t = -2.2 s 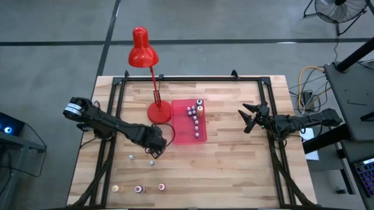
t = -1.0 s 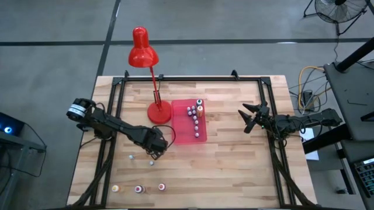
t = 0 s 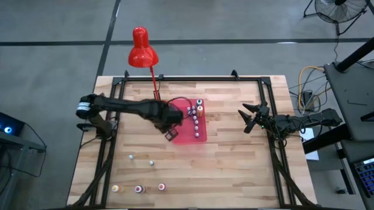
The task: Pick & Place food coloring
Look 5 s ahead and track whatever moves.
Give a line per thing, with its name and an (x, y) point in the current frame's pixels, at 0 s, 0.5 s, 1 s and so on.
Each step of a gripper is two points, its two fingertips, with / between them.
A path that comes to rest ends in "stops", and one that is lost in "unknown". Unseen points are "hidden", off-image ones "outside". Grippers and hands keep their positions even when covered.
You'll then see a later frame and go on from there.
robot's left gripper: (167, 125)/(167, 126) (182, 117)/(183, 118) (190, 117)/(190, 118) (191, 118)/(192, 119) (191, 117)/(192, 119) (192, 115)/(194, 118) (183, 113)/(188, 119) (169, 125)/(176, 134) (147, 139)/(155, 147) (136, 148)/(144, 155) (132, 155)/(140, 162)

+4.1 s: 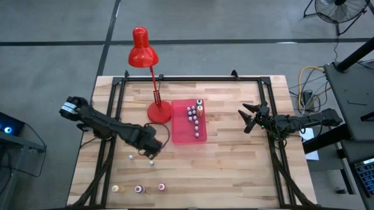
robot's left gripper: (144, 141)/(152, 149) (135, 150)/(143, 157) (132, 156)/(140, 163) (131, 158)/(137, 162) (134, 160)/(135, 161) (137, 160)/(138, 160) (140, 155)/(141, 156) (151, 146)/(152, 147) (167, 134)/(167, 135) (182, 124)/(183, 125) (189, 122)/(189, 123)

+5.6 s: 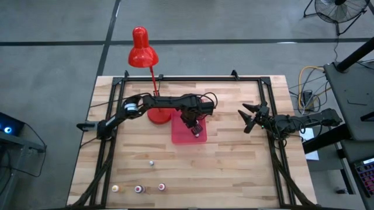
robot's left gripper: (189, 123)/(190, 124) (189, 123)/(190, 125) (189, 123)/(190, 125) (179, 127)/(184, 135) (162, 147)/(168, 155) (152, 156)/(159, 163) (153, 161)/(159, 168) (152, 161)/(156, 166) (154, 163)/(155, 165) (167, 149)/(168, 151) (184, 133)/(185, 135)

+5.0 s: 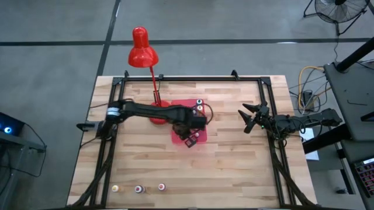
robot's left gripper: (184, 133)/(185, 135) (192, 133)/(193, 134) (191, 132)/(192, 133) (192, 131)/(194, 134) (188, 127)/(191, 132) (184, 135)/(186, 144) (169, 158)/(163, 173) (167, 174)/(159, 188) (170, 182)/(163, 196) (169, 183)/(162, 197) (167, 186)/(164, 193)

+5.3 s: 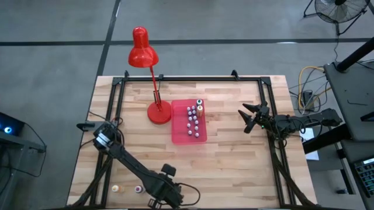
robot's left gripper: (167, 187)/(165, 192) (175, 173)/(174, 178) (182, 148)/(181, 154) (191, 121)/(192, 125) (199, 113)/(200, 117) (199, 112)/(201, 116) (200, 113)/(202, 117) (201, 115)/(202, 119) stops

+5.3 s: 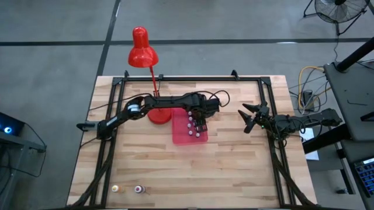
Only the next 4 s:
robot's left gripper: (201, 115)/(202, 120) (200, 114)/(202, 121) (197, 107)/(199, 116) (185, 120)/(189, 129) (161, 145)/(166, 154) (144, 170)/(152, 176) (141, 186)/(149, 190) (139, 191)/(147, 194) (140, 194)/(144, 195)

